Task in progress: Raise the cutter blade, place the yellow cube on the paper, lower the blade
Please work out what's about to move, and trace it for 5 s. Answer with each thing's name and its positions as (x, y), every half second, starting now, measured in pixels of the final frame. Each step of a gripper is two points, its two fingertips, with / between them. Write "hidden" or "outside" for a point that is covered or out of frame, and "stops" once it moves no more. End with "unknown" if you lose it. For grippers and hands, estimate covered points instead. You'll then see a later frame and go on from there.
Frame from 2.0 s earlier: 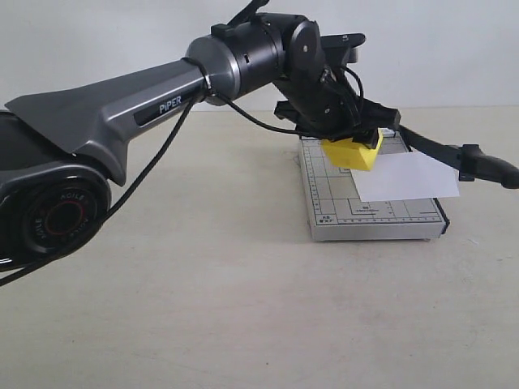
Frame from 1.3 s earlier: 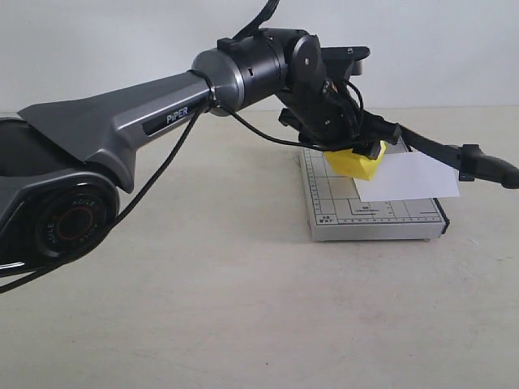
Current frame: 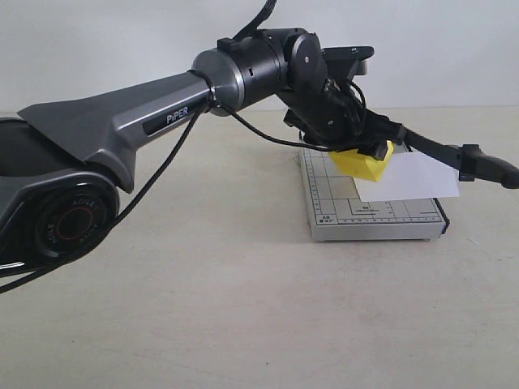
yellow cube: (362, 154) (371, 162) (372, 163) (373, 165) stops
robot's left gripper: (341, 145)/(382, 152) (351, 152)/(391, 159) (353, 153)/(394, 160) (357, 147)/(398, 154) (351, 156)/(400, 164) (360, 108)/(416, 115) outside outside outside outside outside

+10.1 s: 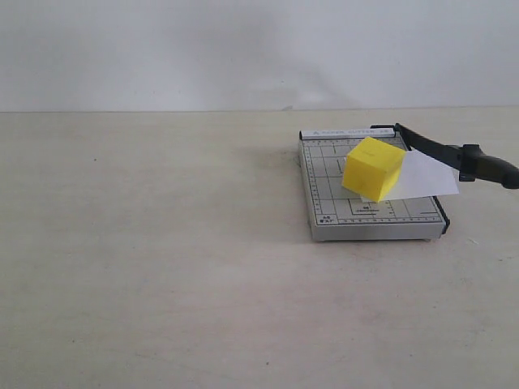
black cutter blade with handle: (459, 158) (459, 158) (459, 158) (459, 158) (459, 158) (459, 158) (459, 160) (458, 171) (454, 190) (453, 193) (450, 199)
robot's right gripper: outside outside (498, 81)/outside (480, 114)/outside (480, 133)/outside (465, 168)/(517, 166) (469, 186)/(502, 184) (472, 205)/(492, 204) (463, 243)/(483, 243) (460, 247)/(480, 248) (456, 260)/(476, 261)

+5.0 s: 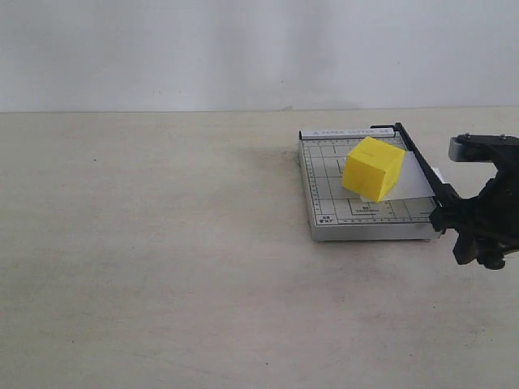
robot's right gripper: (456, 260)/(476, 261) (456, 262)/(475, 263) (429, 257)/(477, 258) (454, 199)/(505, 191) outside outside outside outside outside outside outside

